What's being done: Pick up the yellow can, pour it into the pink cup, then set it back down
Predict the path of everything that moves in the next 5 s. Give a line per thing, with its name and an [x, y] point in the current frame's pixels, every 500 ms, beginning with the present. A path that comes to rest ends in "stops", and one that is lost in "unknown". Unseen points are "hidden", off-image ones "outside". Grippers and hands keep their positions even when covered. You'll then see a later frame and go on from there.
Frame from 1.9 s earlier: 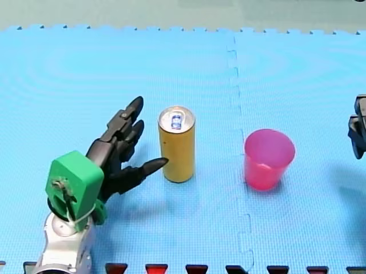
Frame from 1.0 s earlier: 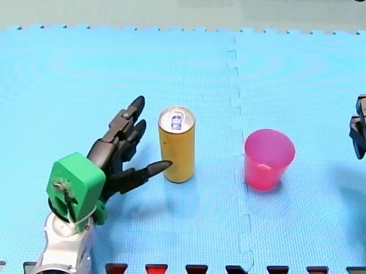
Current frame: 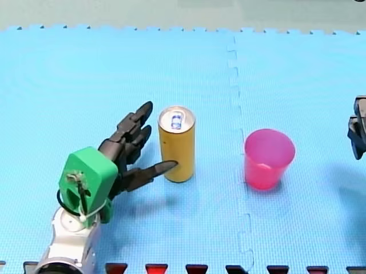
yellow can: [177, 144] [177, 144] [177, 144] [177, 144] [177, 144] [178, 144] [182, 146] [185, 151] [188, 152] [195, 149] [188, 141]
robot's left hand: [162, 141] [165, 137] [168, 136] [175, 139] [182, 138] [187, 136] [191, 138] [194, 150] [199, 154] [208, 145] [202, 138]

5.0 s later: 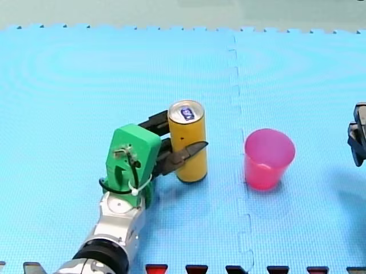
yellow can: [188, 141] [184, 135] [186, 114] [188, 96] [204, 80] [225, 76] [235, 86] [228, 90] [229, 93] [230, 93] [214, 85]
robot's left hand: [202, 138] [197, 133] [196, 107] [198, 101] [211, 82] [233, 78] [233, 89] [223, 93] [223, 95] [225, 95] [210, 84]
robot's right hand: [353, 147] [352, 147] [350, 148] [348, 147] [345, 148] [342, 149] [341, 148] stops

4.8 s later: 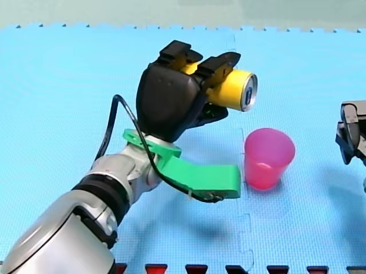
yellow can: [220, 86] [208, 84] [198, 89] [189, 100] [180, 112] [176, 124] [177, 137] [177, 144] [177, 147] [180, 151] [183, 155]
robot's left hand: [217, 90] [208, 82] [207, 96] [203, 108] [194, 109] [186, 121] [187, 134] [190, 144] [191, 146] [190, 149] [194, 157]
robot's right hand: [340, 146] [340, 147] [339, 148] [338, 150] [343, 149] [346, 150] [349, 150] [350, 150] stops

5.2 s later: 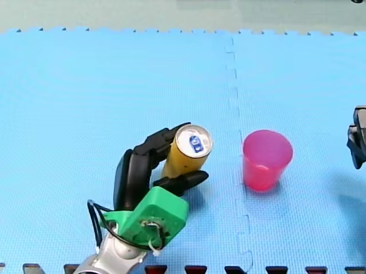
yellow can: [185, 158] [179, 158] [173, 158] [171, 158] [177, 158] [179, 158] [179, 158] [178, 157] [178, 155] [174, 151] [172, 149]
robot's left hand: [195, 161] [192, 165] [183, 159] [185, 161] [187, 161] [189, 160] [188, 160] [187, 159] [186, 159] [182, 153] [174, 150]

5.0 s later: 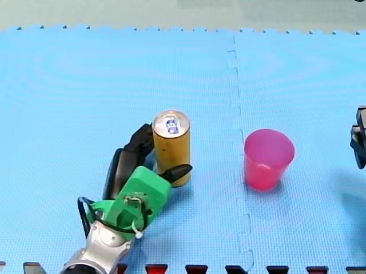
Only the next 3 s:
robot's left hand: [174, 150] [173, 155] [171, 153] [156, 137] [142, 137] [131, 150] [123, 157]

